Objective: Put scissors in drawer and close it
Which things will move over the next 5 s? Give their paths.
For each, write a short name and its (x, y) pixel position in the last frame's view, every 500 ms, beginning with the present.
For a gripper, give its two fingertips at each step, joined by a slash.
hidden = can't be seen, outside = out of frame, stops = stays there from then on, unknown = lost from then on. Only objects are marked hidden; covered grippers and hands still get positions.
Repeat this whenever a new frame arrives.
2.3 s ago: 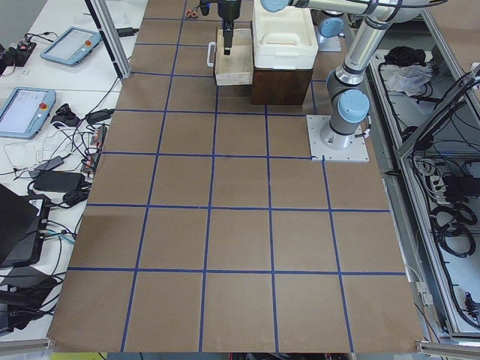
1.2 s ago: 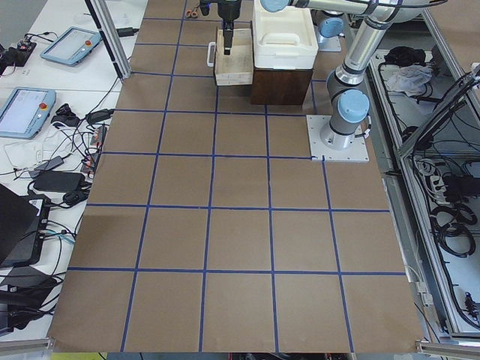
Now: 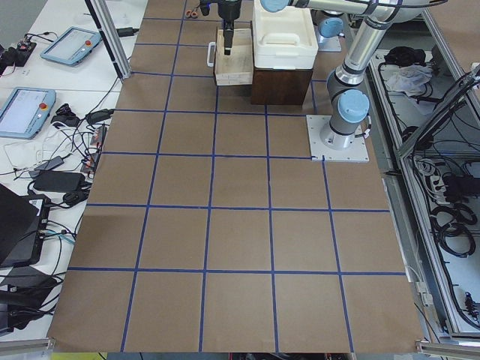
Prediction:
robot's right gripper: outside outside outside outside outside (202, 0)/outside (200, 3)/outside (200, 6)/(188, 1) (201, 8)/(189, 3) stops

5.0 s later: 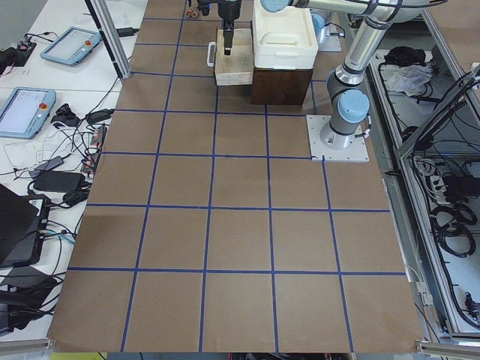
orange-handled scissors: (193, 12) (193, 10) (193, 9) hidden hidden hidden (215, 26) (228, 42) (230, 52) (231, 60) (231, 60)
robot's right gripper: (200, 9)/(190, 5) (198, 8)/(194, 6) (198, 3)/(194, 1) outside outside (206, 2)/(201, 1) (221, 25)/(215, 24) (232, 40)/(226, 40) (233, 47)/(228, 47) (235, 44)/(222, 43) (227, 27)/(212, 20)

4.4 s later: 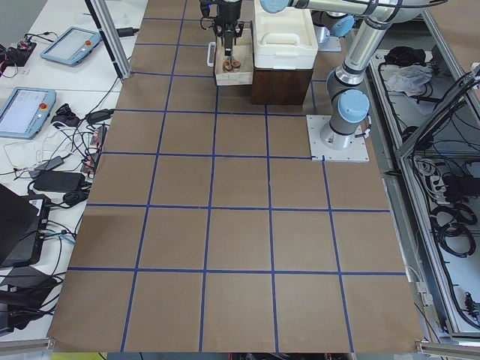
orange-handled scissors: (231, 60) (231, 60) (231, 60) (231, 60) (231, 60) (231, 60) (231, 60) (231, 60) (233, 60) (237, 59) (243, 60)
wooden drawer with white handle: (233, 57) (233, 57) (233, 57) (233, 57) (233, 57) (233, 57) (233, 57) (233, 57) (236, 57) (239, 57) (246, 57)
robot's left gripper: (228, 57)/(228, 41) (228, 56)/(227, 41) (225, 59)/(224, 44) (214, 57)/(212, 42) (206, 55)/(204, 42) (200, 59)/(199, 46) (200, 66)/(198, 54) (204, 73)/(203, 62) (212, 72)/(211, 62) (213, 71)/(212, 60) (219, 69)/(219, 59)
robot's right gripper: (235, 46)/(224, 45) (230, 31)/(213, 25) (219, 11)/(211, 1) (218, 0)/outside outside stops

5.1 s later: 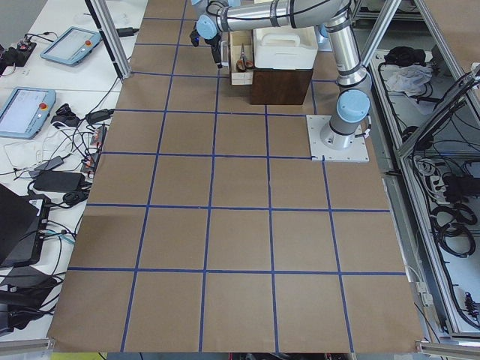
wooden drawer with white handle: (247, 57) (254, 57) (261, 56) (265, 56) stops
robot's left gripper: (221, 68)/(220, 58) (227, 67)/(226, 57) (235, 68)/(234, 58) (240, 67)/(240, 58) (243, 68)/(242, 59) (236, 63)/(235, 53) (224, 46)/(224, 35) (227, 34)/(227, 22) (233, 33)/(232, 21) (237, 40)/(235, 27) (234, 46)/(233, 31)

